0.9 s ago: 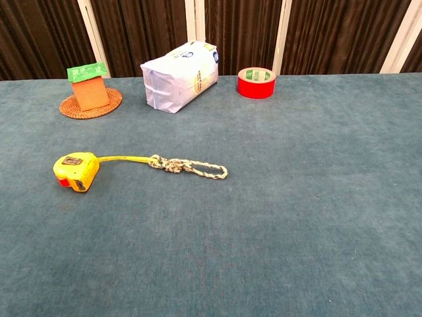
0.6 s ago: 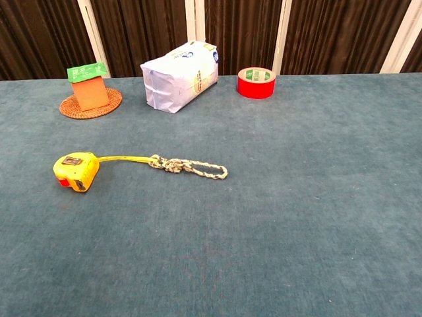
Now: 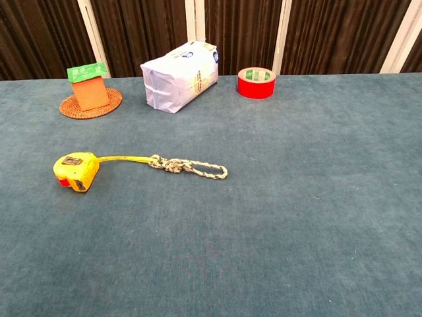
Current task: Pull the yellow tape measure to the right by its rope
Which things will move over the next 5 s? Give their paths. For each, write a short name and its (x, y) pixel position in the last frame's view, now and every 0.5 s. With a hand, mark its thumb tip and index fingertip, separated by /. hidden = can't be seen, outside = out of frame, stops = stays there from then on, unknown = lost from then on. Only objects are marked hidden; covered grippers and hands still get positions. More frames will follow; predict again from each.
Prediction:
robot hand: outside outside (284, 125)/(264, 100) (246, 150)/(232, 132) (225, 172)/(218, 159) (223, 181)/(218, 170) (221, 182)/(215, 173) (218, 183)/(213, 174) (219, 181)/(218, 176) (219, 178)/(221, 176) (225, 171)/(228, 169)

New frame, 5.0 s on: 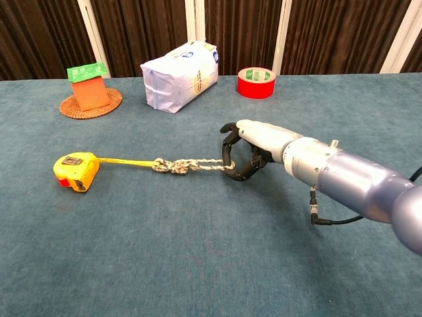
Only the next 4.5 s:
yellow tape measure: (76, 170) (94, 170) (131, 170) (174, 168) (219, 163) (265, 156) (304, 151) (326, 147) stops
braided rope loop: (191, 166) (216, 155) (251, 141) (290, 129) (329, 117) (370, 107) (400, 103) (416, 118) (417, 133) (418, 135)
robot hand: (225, 171)/(228, 169) (254, 152)/(256, 150) (289, 134)/(292, 132) (326, 117)/(329, 115) (364, 101)/(368, 100) (400, 92)/(403, 90) outside outside outside outside

